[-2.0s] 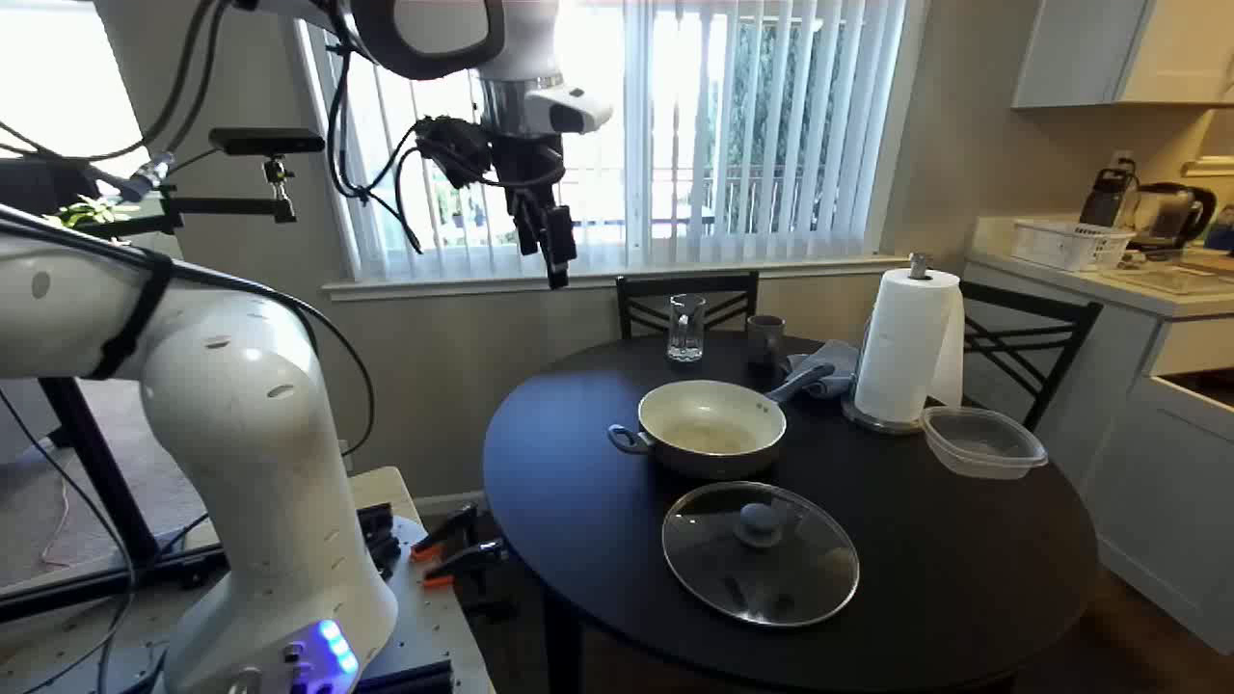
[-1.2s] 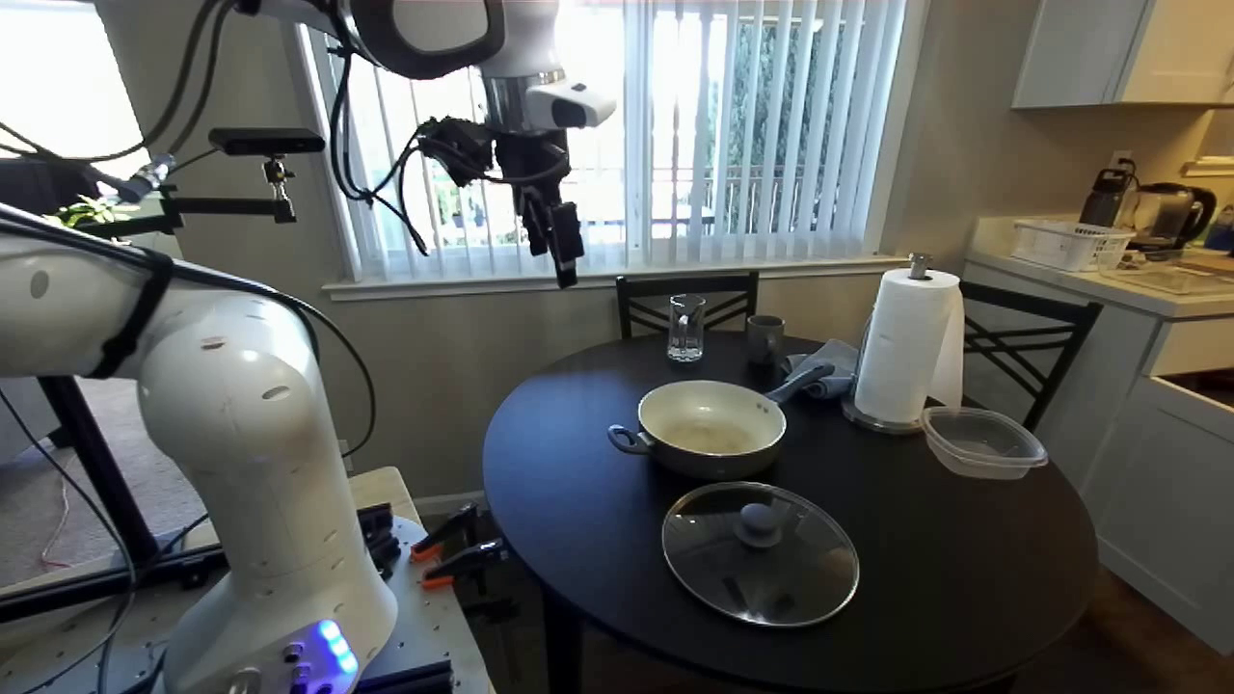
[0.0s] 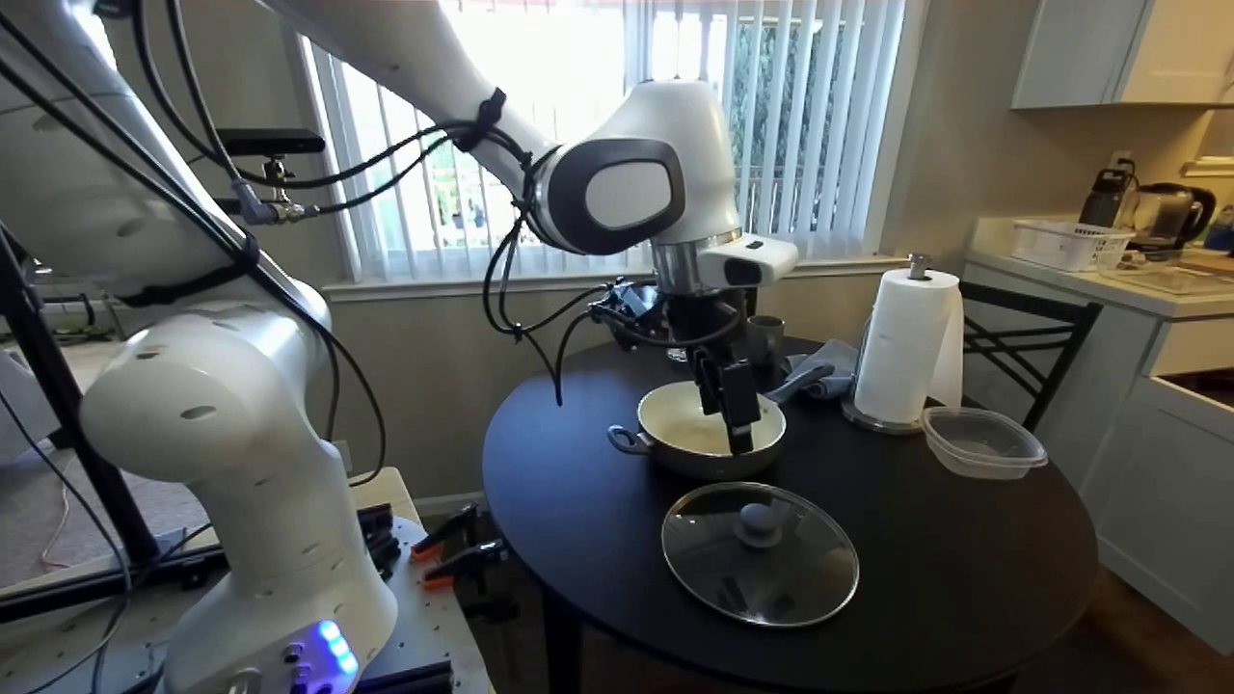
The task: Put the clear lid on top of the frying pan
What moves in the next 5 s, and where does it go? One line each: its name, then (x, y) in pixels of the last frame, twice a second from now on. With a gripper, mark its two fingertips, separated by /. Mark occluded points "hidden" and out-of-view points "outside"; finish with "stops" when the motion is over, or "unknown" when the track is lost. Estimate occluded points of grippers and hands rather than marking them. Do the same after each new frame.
gripper: (741, 450)/(715, 415) (745, 450)/(718, 415) (745, 465)/(718, 428) (766, 514)/(736, 475) (779, 519)/(742, 479) (781, 539)/(745, 497) (778, 549)/(745, 504) (773, 547)/(748, 512) (772, 540)/(752, 513) (781, 552)/(763, 524) (791, 539)/(772, 513)

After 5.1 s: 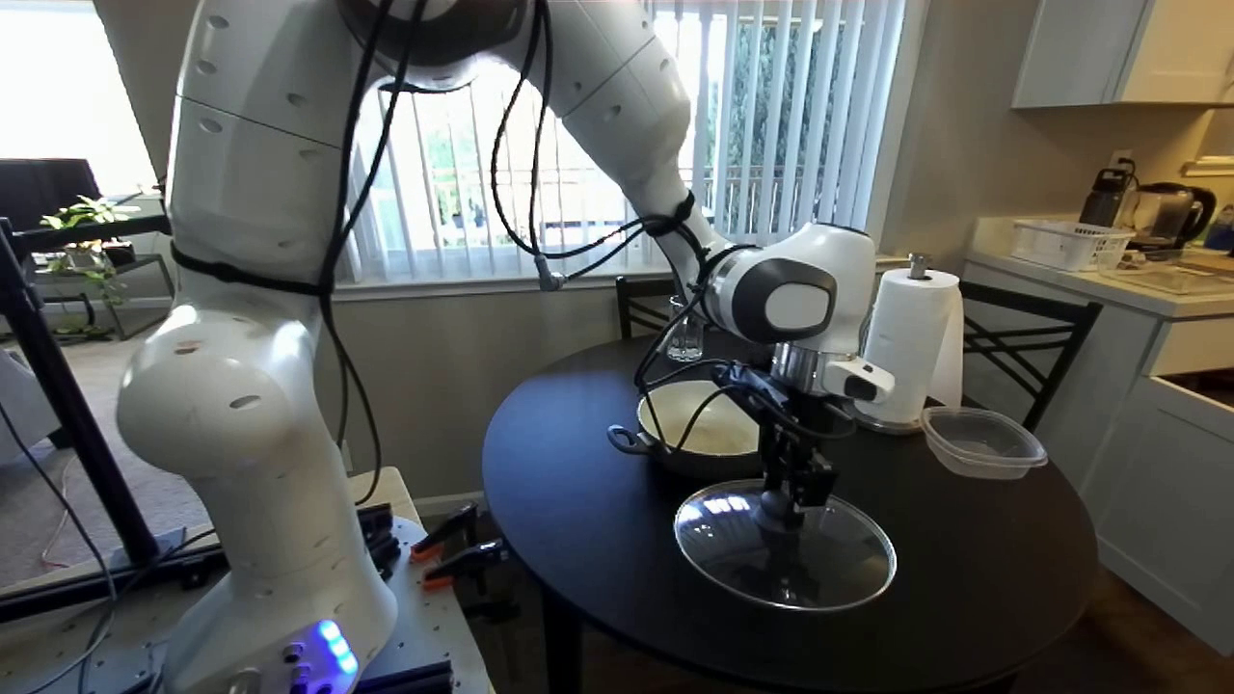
clear glass lid with gray knob: (785, 544) (783, 489) (764, 449) (742, 424) (721, 413) (716, 406) (711, 407) (715, 412) stops
gripper: (793, 526)/(772, 502) (792, 470)/(769, 452) (775, 431)/(751, 418) (753, 406)/(727, 397) (734, 399)/(707, 392) (731, 388)/(703, 383) (724, 395)/(696, 388) (732, 394)/(704, 387) stops

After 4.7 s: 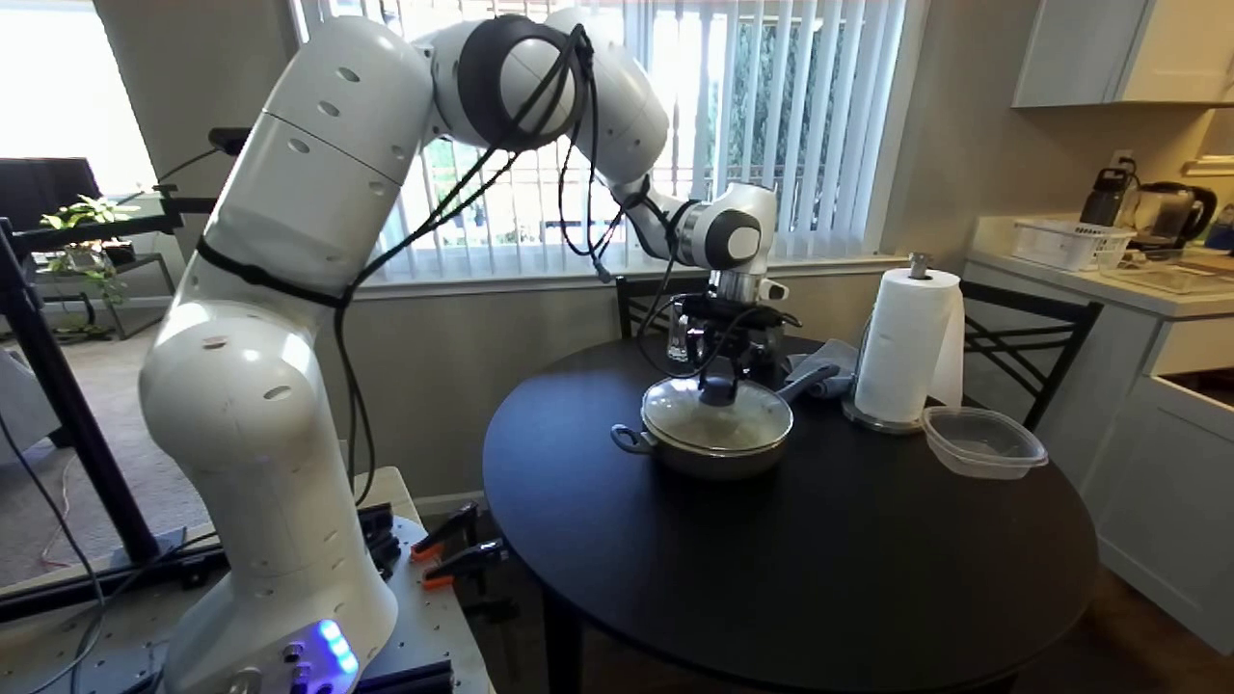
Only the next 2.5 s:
gripper: (732, 397)/(704, 390) (733, 401)/(704, 394) (733, 401)/(704, 394) (733, 399)/(704, 392) (747, 384)/(701, 373) (763, 380)/(716, 370)

